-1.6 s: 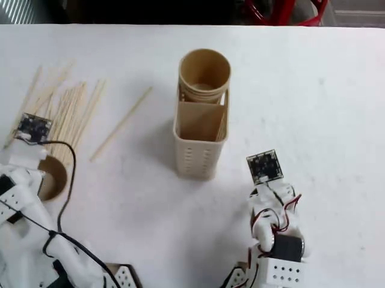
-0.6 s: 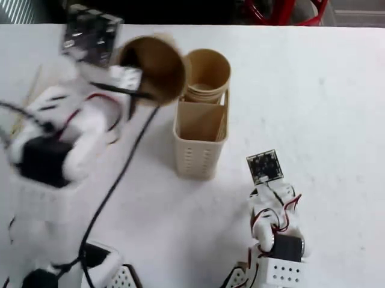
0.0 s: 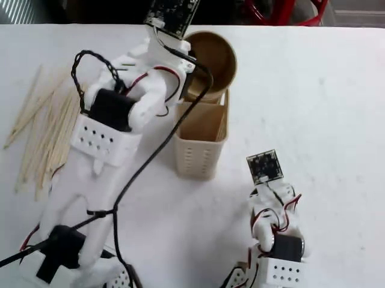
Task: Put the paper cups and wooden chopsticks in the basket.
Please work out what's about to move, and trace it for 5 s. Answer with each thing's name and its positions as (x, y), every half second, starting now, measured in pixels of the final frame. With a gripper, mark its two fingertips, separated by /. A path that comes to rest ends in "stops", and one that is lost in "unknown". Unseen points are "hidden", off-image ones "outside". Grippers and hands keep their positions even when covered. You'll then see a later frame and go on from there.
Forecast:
brown paper cup: (208, 65) (208, 66) (208, 67) (207, 69) (206, 71) stops
left gripper: (179, 53)/(188, 56) (181, 46)/(197, 49) (183, 40)/(206, 41) (180, 51)/(201, 53) (178, 62)/(195, 66) (176, 73)/(189, 78) (166, 84)/(179, 89) (163, 90)/(175, 94) (165, 92)/(176, 97) (167, 104)/(178, 109) (168, 113)/(185, 120)

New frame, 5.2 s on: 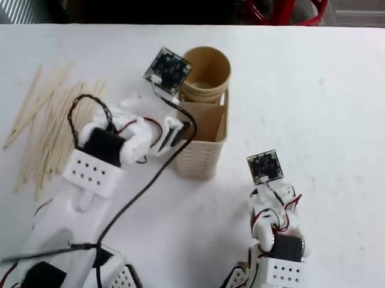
brown paper cup: (205, 73) (201, 73) (187, 74) (165, 76) (158, 77) (154, 77) (140, 75) (137, 75) (140, 76) stops
stack of paper cups: (205, 79) (200, 79) (186, 80) (163, 83) (157, 84) (153, 83) (140, 81) (137, 81) (140, 82) stops
beige plastic basket: (201, 127) (195, 128) (175, 128) (150, 129) (147, 130) (145, 130) (136, 128) stops
left gripper: (168, 116)/(188, 124) (168, 118)/(179, 123) (153, 118)/(160, 121) (129, 116)/(136, 118) (125, 117)/(135, 120) (107, 118)/(124, 121) (63, 115)/(91, 116) (48, 122)/(77, 121) (51, 131)/(76, 131) (56, 124)/(79, 130) (62, 120)/(85, 131)
right gripper: (255, 193)/(262, 191) (255, 193)/(262, 191) (255, 193)/(262, 191) (255, 193)/(262, 191) (255, 193)/(262, 191) (255, 193)/(262, 192) (255, 194)/(262, 192) (255, 195)/(262, 193) (254, 197)/(261, 194) (253, 201)/(261, 199) (253, 207)/(260, 204)

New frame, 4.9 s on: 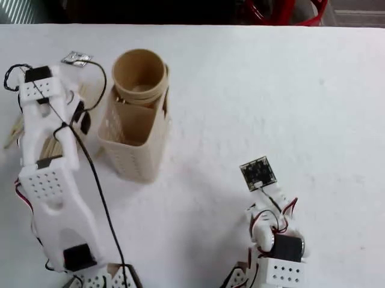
wooden chopstick: (79, 122) (77, 123) (75, 123) (73, 123) (69, 122) (63, 111) (55, 93) (69, 63) (94, 53) (136, 63) (133, 76)
wooden chopstick: (72, 126) (72, 126) (72, 126) (72, 126) (69, 125) (64, 112) (59, 93) (73, 63) (101, 53) (141, 63) (139, 76)
wooden chopstick: (68, 125) (68, 125) (68, 125) (70, 124) (68, 122) (64, 109) (60, 90) (75, 59) (104, 49) (144, 57) (141, 66)
wooden chopstick: (87, 119) (85, 120) (82, 121) (80, 123) (78, 124) (77, 127) (76, 130) (76, 130) hidden (76, 130) (76, 130)
left gripper: (61, 119)/(85, 130) (63, 122)/(83, 133) (64, 126)/(80, 136) (70, 128)/(78, 133) (68, 127)/(74, 131) (61, 119)/(67, 122) (52, 106)/(58, 107) (67, 88)/(75, 90) (96, 76)/(105, 78) (133, 76)/(143, 78) (129, 89)/(141, 91)

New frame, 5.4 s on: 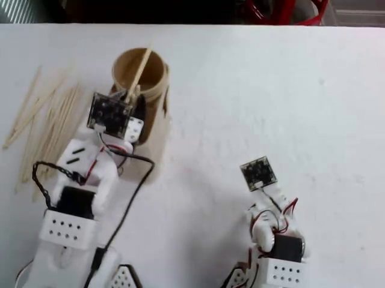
wooden chopstick: (129, 116) hidden hidden (147, 117) stops
wooden chopstick: (132, 115) hidden hidden (155, 114) stops
wooden chopstick: (130, 94) (129, 85) (129, 88) (128, 91) (130, 76) (137, 53) (148, 46) (143, 45) (136, 45) hidden (43, 108)
left gripper: (125, 91)/(143, 95) (119, 79)/(138, 83) (120, 88)/(134, 91) (121, 96)/(130, 99) (120, 85)/(128, 88) (129, 63)/(137, 65) (141, 53)/(148, 56) (136, 51)/(144, 54) (109, 69)/(117, 72) (51, 119)/(59, 121) (58, 148)/(66, 154)

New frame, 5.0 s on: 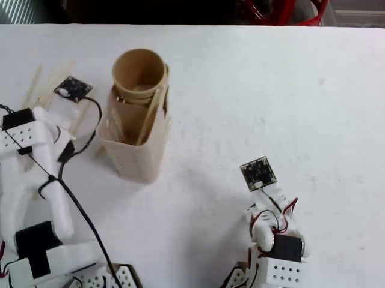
wooden chopstick: (72, 132) (72, 133) (72, 133) (72, 133) (67, 131) (56, 112) (45, 92) (59, 64) (101, 45) (131, 80) (149, 117)
left gripper: (58, 148)/(66, 154) (59, 148)/(71, 157) (65, 130)/(81, 139) (68, 116)/(91, 117) (61, 124)/(79, 133) (51, 113)/(64, 120) (41, 103)/(50, 106) (55, 84)/(62, 86) (97, 65)/(104, 66) (113, 64)/(126, 67) (71, 67)/(93, 69)

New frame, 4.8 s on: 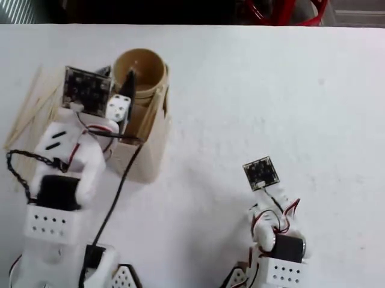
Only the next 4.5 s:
wooden chopstick: hidden (61, 130) (61, 130) (60, 129) (53, 127) (42, 120) (36, 83) (87, 40) (125, 62) (143, 102)
left gripper: (110, 67)/(132, 70) (12, 67)/(34, 67) (49, 125)/(72, 133) (52, 128)/(71, 137) (49, 127)/(60, 135) (41, 123)/(48, 127) (32, 89)/(39, 91) (84, 49)/(92, 50) (114, 64)/(124, 67) (95, 67)/(115, 71)

